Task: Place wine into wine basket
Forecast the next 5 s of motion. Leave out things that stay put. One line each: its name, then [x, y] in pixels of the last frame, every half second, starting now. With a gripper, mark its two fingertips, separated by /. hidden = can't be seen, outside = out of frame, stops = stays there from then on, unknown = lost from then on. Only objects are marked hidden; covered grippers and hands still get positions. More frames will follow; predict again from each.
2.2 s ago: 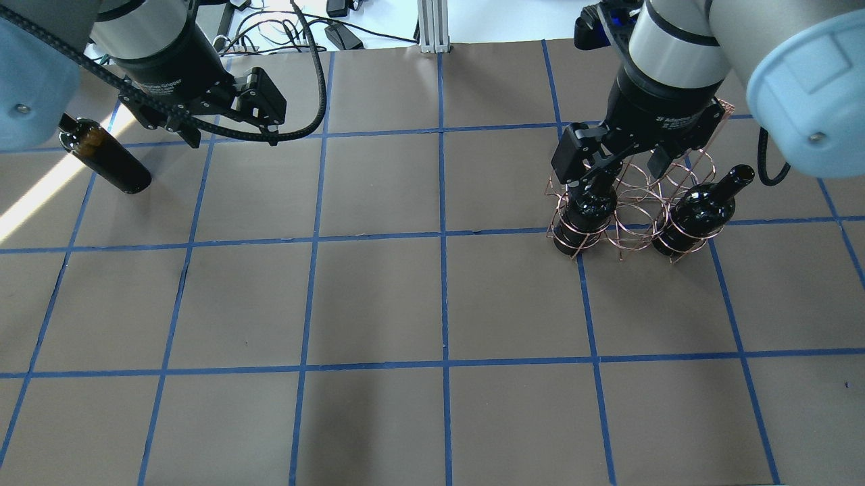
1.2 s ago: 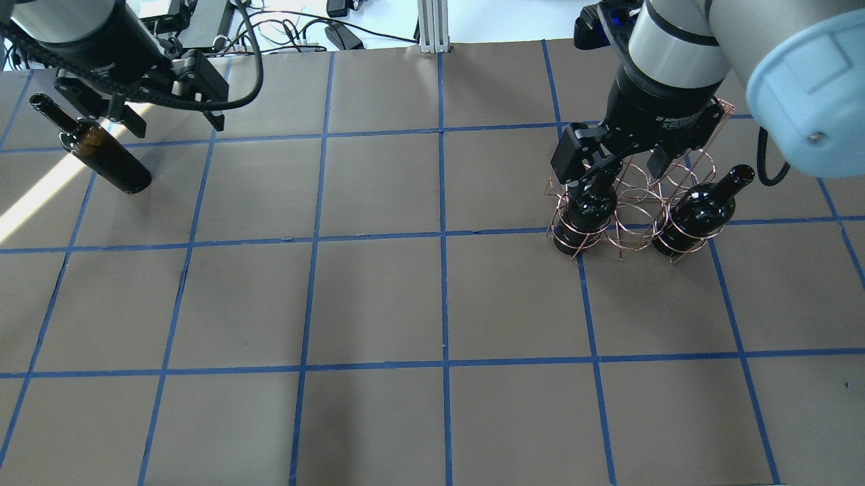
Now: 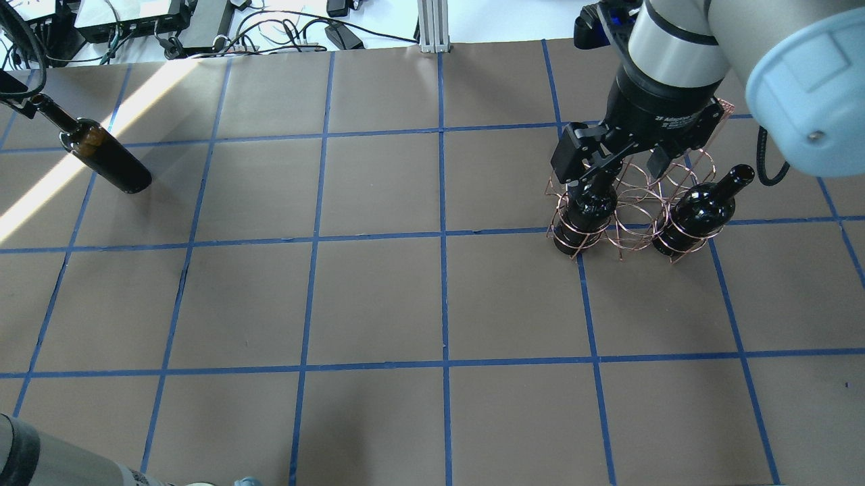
dark wine bottle: [101, 153] [101, 153] [101, 153] [104, 151] [116, 153] [199, 177] [282, 202] [323, 223] [337, 240] [350, 258] [353, 261]
robot's left gripper: outside/[28, 112] [10, 103]/[59, 108] [35, 107]/[76, 110] [52, 108]/[72, 109] [68, 104]/[83, 106] [151, 109]/[168, 111] [252, 144]/[271, 142] [329, 210]/[349, 207] [333, 224]/[353, 221] [328, 220]/[348, 217] [321, 219]/[350, 215]

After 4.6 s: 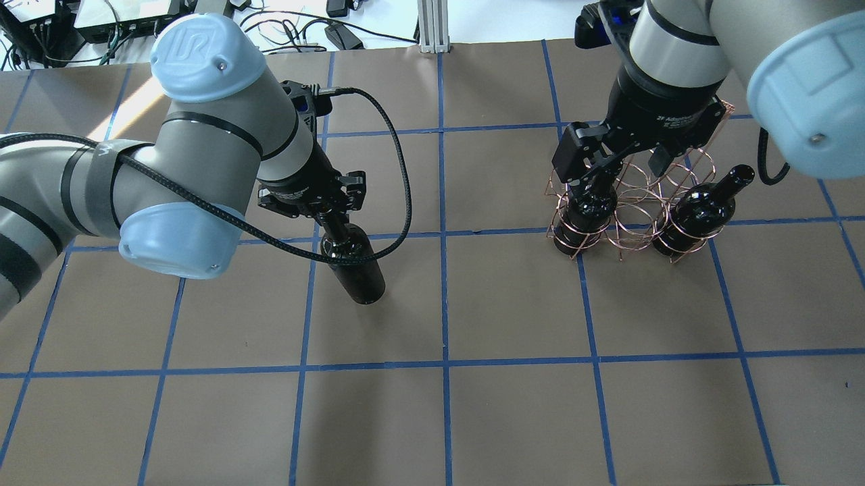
robot's left gripper: [327, 219]/[347, 217] [315, 219]/[356, 213] [261, 183]/[323, 170] [159, 149]/[228, 132] [130, 161]/[204, 143] [74, 160]/[152, 138] [42, 162]/[121, 139] [19, 156]/[103, 137] [11, 151]/[97, 133] [17, 157]/[103, 139] [61, 159]/[144, 138]
robot's right gripper: [577, 191]/[652, 172] [576, 187]/[651, 167] [556, 182]/[631, 162] [501, 167]/[577, 155] [427, 198]/[501, 186] [394, 201]/[464, 187] [346, 211]/[413, 202] [317, 220]/[380, 213] [315, 231]/[372, 225] [320, 236]/[370, 231] [332, 241]/[354, 239]

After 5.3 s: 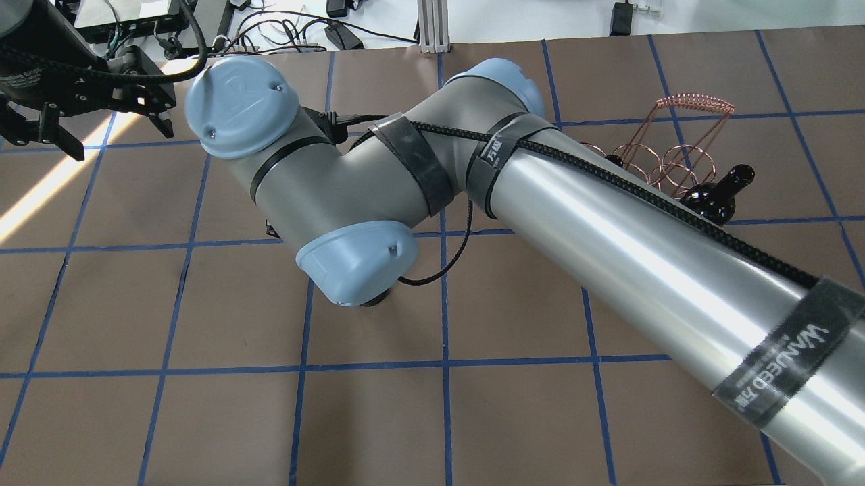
dark wine bottle: [355, 266] [404, 248] [532, 223] [604, 226] [668, 225] [669, 197] [670, 183] [668, 181] [663, 180] [658, 182] [652, 192]
robot's left gripper: [86, 156]/[168, 134] [92, 155]/[173, 133] [117, 161]/[197, 141] [173, 162]/[249, 156] [194, 150]/[266, 148] stops
robot's right gripper: [333, 242]/[354, 239] [377, 217]/[401, 215] [528, 183]/[556, 179] [620, 194]/[651, 187] [688, 171]/[719, 165] [693, 142]/[721, 138] [696, 132]/[723, 128] [692, 126]/[719, 123] [689, 125]/[715, 122] [682, 129]/[707, 126] [671, 145]/[694, 142]

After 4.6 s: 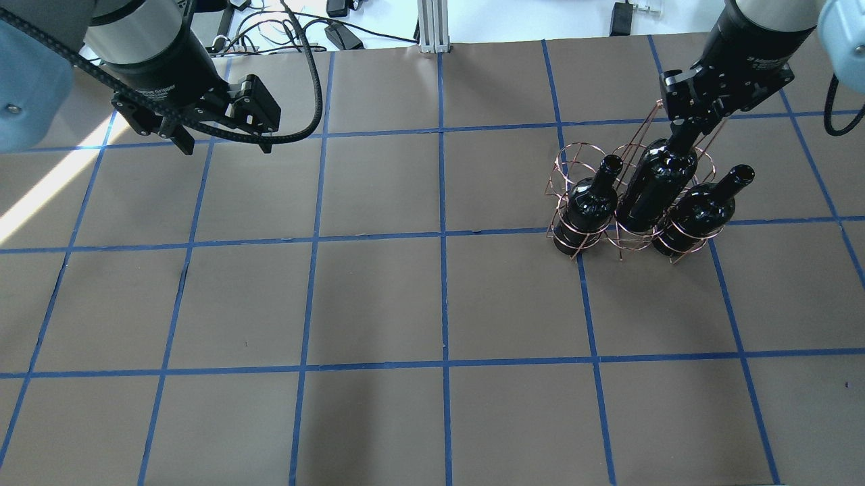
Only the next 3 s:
dark wine bottle: [657, 182] [651, 194] [645, 205] [643, 211] stops
robot's right gripper: [680, 131]/[705, 128] [669, 148]/[692, 144] [659, 169]/[682, 165] [653, 165]/[693, 159] [651, 118]/[727, 105] [633, 111]/[716, 94] [611, 115]/[693, 99]

